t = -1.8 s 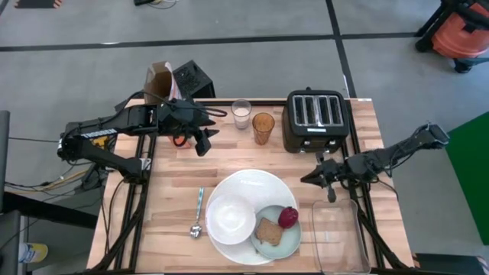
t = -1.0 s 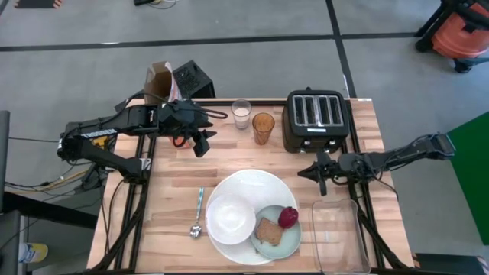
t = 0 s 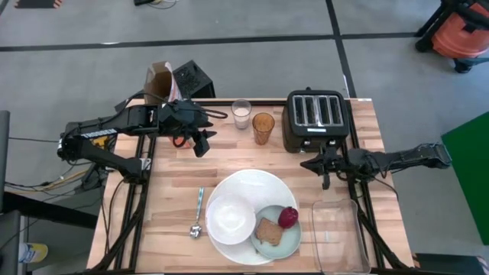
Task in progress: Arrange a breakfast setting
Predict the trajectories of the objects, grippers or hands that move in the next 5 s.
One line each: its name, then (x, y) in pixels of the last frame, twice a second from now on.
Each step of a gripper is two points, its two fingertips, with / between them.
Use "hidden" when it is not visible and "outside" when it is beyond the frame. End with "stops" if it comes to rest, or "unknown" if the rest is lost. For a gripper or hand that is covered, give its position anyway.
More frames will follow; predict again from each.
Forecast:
robot's left gripper: (214, 126)/(217, 133) (214, 129)/(217, 135) (215, 131)/(218, 138) (199, 123)/(203, 130) (164, 119)/(169, 124) (160, 134)/(164, 138) (174, 144)/(180, 146) (170, 143)/(185, 146) (165, 137)/(183, 139) (162, 130)/(181, 131) (166, 126)/(185, 126)

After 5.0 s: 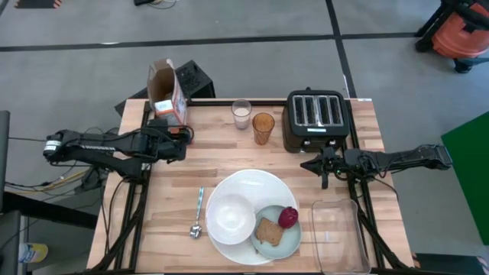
orange cereal box: (170, 105) (170, 105) (170, 105) (171, 105) (171, 105) (172, 105) (172, 104) (174, 102) (176, 101) (177, 100) (185, 115)
robot's left gripper: (166, 126)/(185, 126) (167, 126)/(187, 124) (166, 123)/(185, 120) (166, 125)/(185, 121) (166, 123)/(185, 120) (165, 118)/(185, 115) (167, 123)/(186, 120) (172, 119)/(185, 118) (176, 119)/(182, 119) (175, 117)/(181, 118) (177, 123)/(180, 127)

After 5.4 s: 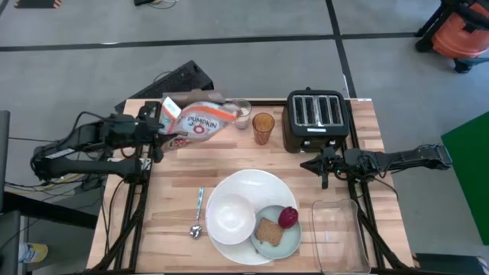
orange cereal box: (191, 127) (193, 134) (196, 141) (199, 149) (202, 159) (206, 169) (209, 173) (211, 175) (213, 178) (214, 182) (217, 183)
robot's left gripper: (176, 128)/(178, 133) (174, 125)/(175, 131) (179, 130)/(178, 137) (183, 143)/(180, 148) (190, 157)/(186, 160) (197, 165)/(193, 167) (200, 167)/(196, 168) (198, 169)/(195, 169) (198, 169)/(194, 167) (199, 177)/(196, 174) (201, 180)/(198, 177)

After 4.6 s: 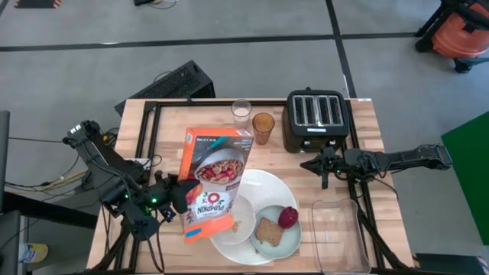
orange cereal box: (215, 183) (217, 183) (217, 177) (220, 181) (220, 179) (218, 176) (218, 176) (218, 181) (214, 181) (212, 178) (209, 172)
robot's left gripper: (199, 178)/(196, 176) (201, 179)/(198, 176) (202, 176)/(199, 173) (204, 176)/(201, 173) (205, 175)/(201, 172) (204, 173)/(200, 170) (203, 174)/(200, 171) (203, 176)/(200, 175) (200, 172)/(197, 173) (196, 172)/(194, 175) (192, 165)/(190, 167)

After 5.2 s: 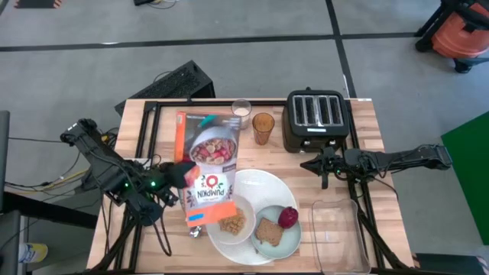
orange cereal box: (208, 170) (215, 175) (217, 178) (219, 180) (219, 176) (215, 178) (212, 165) (197, 121) (175, 89) (168, 96) (169, 106)
robot's left gripper: (194, 161)/(191, 161) (199, 172)/(196, 169) (201, 175)/(198, 172) (204, 174)/(201, 171) (205, 171)/(202, 169) (200, 169)/(197, 169) (197, 162)/(196, 166) (181, 122)/(184, 127) (165, 104)/(170, 107) (165, 114)/(170, 115) (167, 123)/(172, 124)

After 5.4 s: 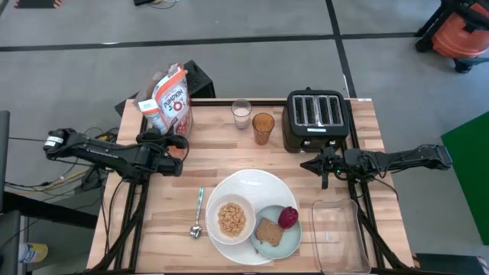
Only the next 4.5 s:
robot's left gripper: (167, 125)/(172, 126) (165, 126)/(173, 126) (162, 125)/(171, 124) (164, 124)/(173, 124) (164, 125)/(174, 124) (164, 126)/(175, 126) (165, 127)/(175, 127) (168, 127)/(178, 128) (168, 125)/(179, 127) (169, 126)/(183, 129)

